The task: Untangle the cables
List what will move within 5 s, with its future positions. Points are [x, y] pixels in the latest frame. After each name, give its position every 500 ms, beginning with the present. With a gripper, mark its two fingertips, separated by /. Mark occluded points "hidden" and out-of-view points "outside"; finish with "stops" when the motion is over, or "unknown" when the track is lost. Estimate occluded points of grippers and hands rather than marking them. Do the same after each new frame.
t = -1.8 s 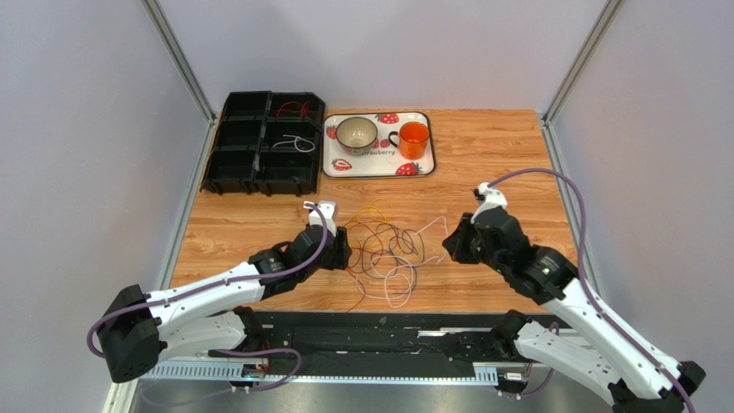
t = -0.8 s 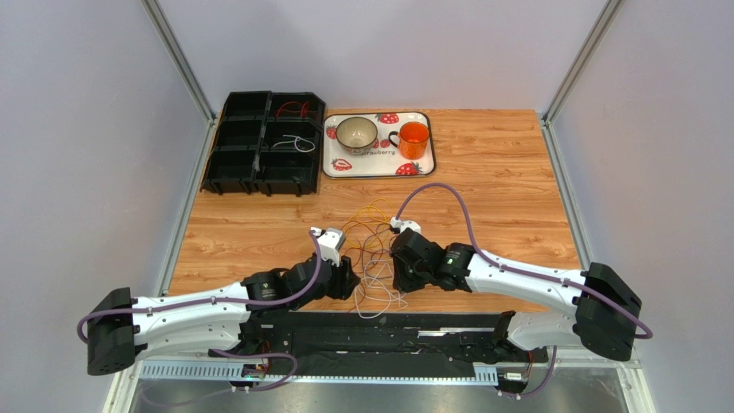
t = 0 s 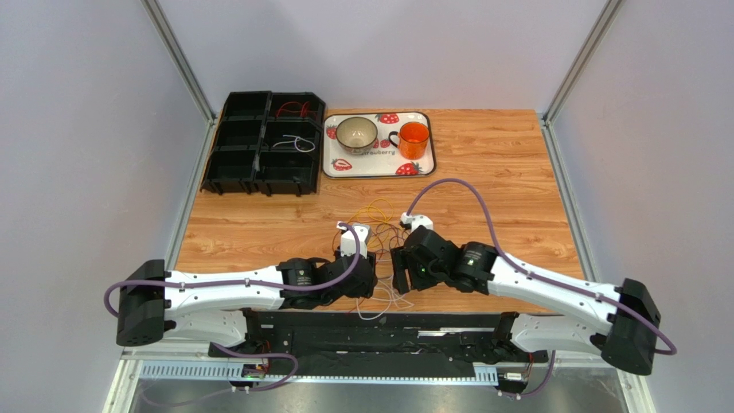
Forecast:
white cable: [380, 293] [381, 297] [381, 298] [381, 298] [377, 299] [375, 299] [375, 299] [375, 299] [381, 294] [367, 293] [347, 285]
robot's left gripper: [363, 276]/[377, 280] [373, 283]/[391, 285] [369, 286]/[388, 287] [374, 287]/[390, 288] [366, 285]/[384, 286] [371, 277]/[398, 274] [368, 296]/[392, 287] [374, 291]/[393, 283] [391, 281]/[391, 281] [381, 285]/[381, 285] [365, 243]/[365, 243]
robot's right gripper: [395, 284]/[416, 277] [415, 278]/[438, 272] [421, 283]/[444, 278] [423, 286]/[447, 280] [422, 288]/[446, 282] [416, 286]/[439, 280] [437, 269]/[461, 268] stops

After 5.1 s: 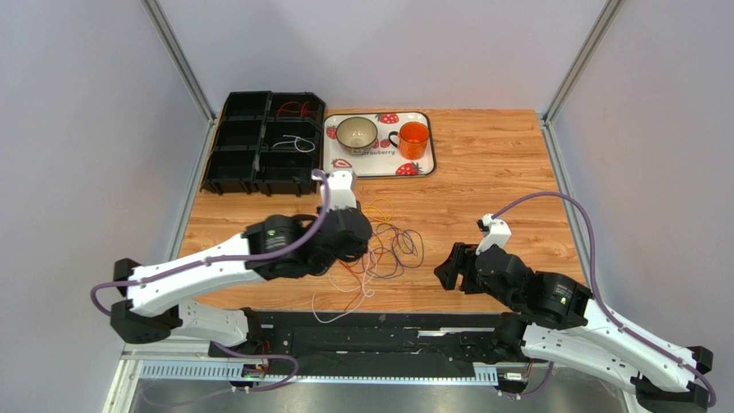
white cable: [345, 285] [308, 178] [289, 166] [293, 150] [293, 153] [287, 147] [286, 130] [283, 137] [284, 158] [290, 163] [290, 168]
robot's left gripper: [363, 230]/[363, 230] [311, 121]/[311, 121] [290, 88]/[290, 88] [283, 85]/[283, 85] [287, 89]/[287, 89] [273, 55]/[273, 55] [273, 46]/[273, 46] [274, 68]/[274, 68] [279, 138]/[279, 138] [291, 142]/[291, 142] [298, 143]/[298, 143]
robot's right gripper: [436, 271]/[460, 270] [435, 273]/[457, 274] [435, 278]/[457, 278] [435, 279]/[457, 280] [431, 281]/[454, 280] [424, 282]/[447, 281] [423, 283]/[446, 282] [423, 284]/[446, 282] [419, 287]/[441, 285] stops

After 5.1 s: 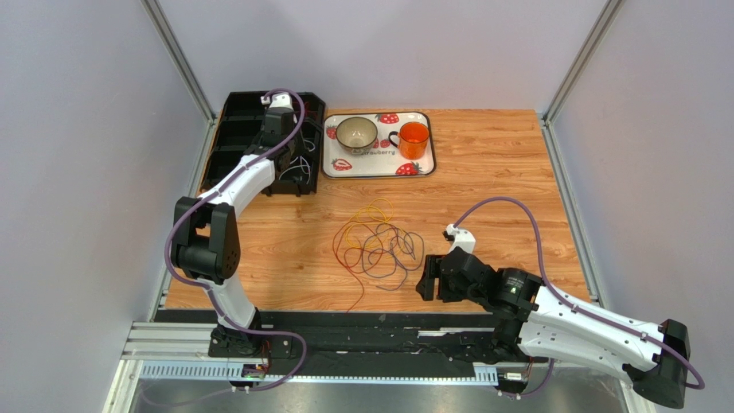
short purple cable: [404, 257] [404, 257] [404, 257] [404, 257] [404, 258] [407, 245] [420, 195] [454, 243] [452, 234] [453, 224] [454, 221]
robot's left gripper: [298, 144]/[298, 144] [283, 159]/[288, 158] [281, 159]/[290, 155] [328, 224]/[335, 224] [351, 229]/[356, 230] [352, 231]/[356, 232] [353, 232]/[356, 232] [355, 231]/[358, 232] [353, 240]/[358, 241] [335, 250]/[343, 249] [333, 254]/[342, 253]
robot's right gripper: [418, 288]/[441, 287] [419, 288]/[442, 286] [423, 289]/[447, 287] [413, 278]/[438, 275] [399, 257]/[424, 253] [408, 246]/[409, 246] [442, 184]/[442, 184] [457, 232]/[459, 232] [447, 231]/[473, 234] [439, 239]/[463, 242] [436, 239]/[459, 242]

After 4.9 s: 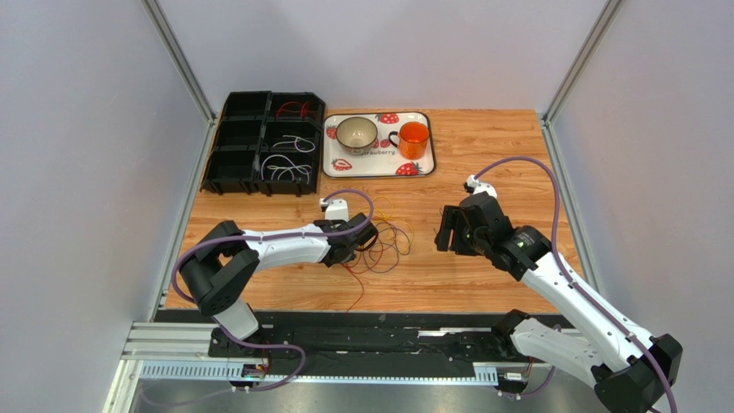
red cable: [359, 252] [359, 252] [359, 252] [359, 252] [359, 252] [351, 243] [336, 173] [325, 213] [309, 201] [305, 211] [305, 217]
blue cable: [384, 247] [384, 247] [384, 247] [384, 247] [384, 247] [384, 252] [350, 240] [328, 235] stops
robot's left gripper: [333, 253]/[342, 252] [332, 261]/[342, 259] [337, 259]/[347, 258] [345, 261]/[349, 260] [345, 254]/[345, 254] [349, 198]/[349, 198] [262, 73]/[262, 73] [328, 181]/[328, 181] [304, 148]/[304, 148] [285, 166]/[285, 166] [278, 169]/[278, 169]
robot's right gripper: [437, 240]/[460, 242] [434, 240]/[456, 242] [433, 243]/[455, 245] [433, 245]/[455, 246] [433, 246]/[455, 248] [432, 250]/[453, 252] [430, 253]/[452, 255] [424, 260]/[444, 262] [379, 267]/[398, 264] [341, 244]/[360, 243] [326, 258]/[346, 248]

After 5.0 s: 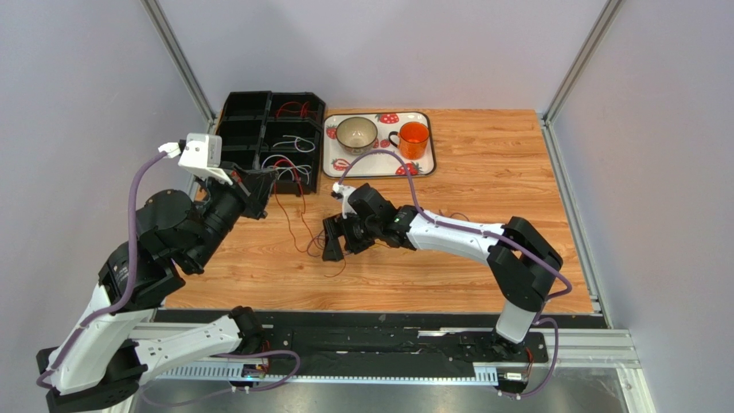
red cable: [305, 217] [302, 209] [299, 195] [279, 170] [268, 193] [288, 187] [285, 165] [260, 126] [236, 101] [237, 137] [228, 118]
robot's left gripper: [278, 169]/[278, 169] [279, 160]/[279, 160] [278, 154]/[278, 154] [249, 119]/[249, 119] [187, 96]/[187, 96] [243, 106]/[243, 106] [246, 84]/[246, 84] [194, 2]/[194, 2] outside outside outside
robot's right gripper: [324, 256]/[345, 246] [322, 260]/[342, 243] [314, 229]/[333, 218] [330, 229]/[340, 224] [353, 234]/[365, 230] [378, 220]/[402, 214] [390, 270]/[419, 262] [391, 276]/[420, 267] [378, 275]/[406, 265] [389, 287]/[417, 277] [390, 289]/[418, 279]

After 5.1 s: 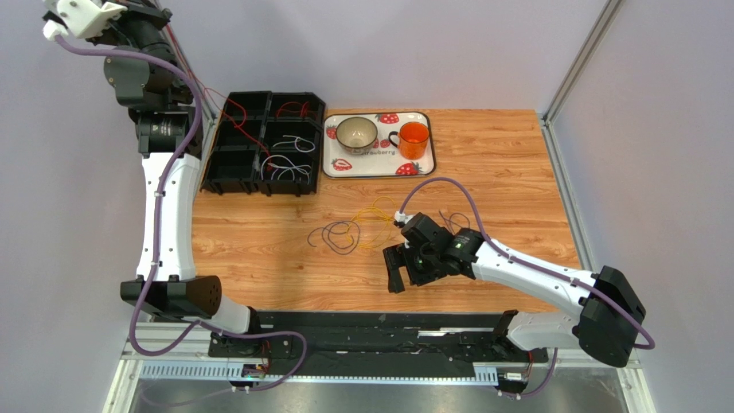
red cable: [227, 116] [207, 118] [214, 106] [212, 115] [223, 131] [221, 142] [228, 157] [229, 160] stops
robot's left gripper: outside outside outside outside outside [135, 27]/[135, 27] [135, 50]/[135, 50] [160, 71]/[160, 71] [202, 95]/[202, 95] [199, 134]/[199, 134] [191, 142]/[191, 142]

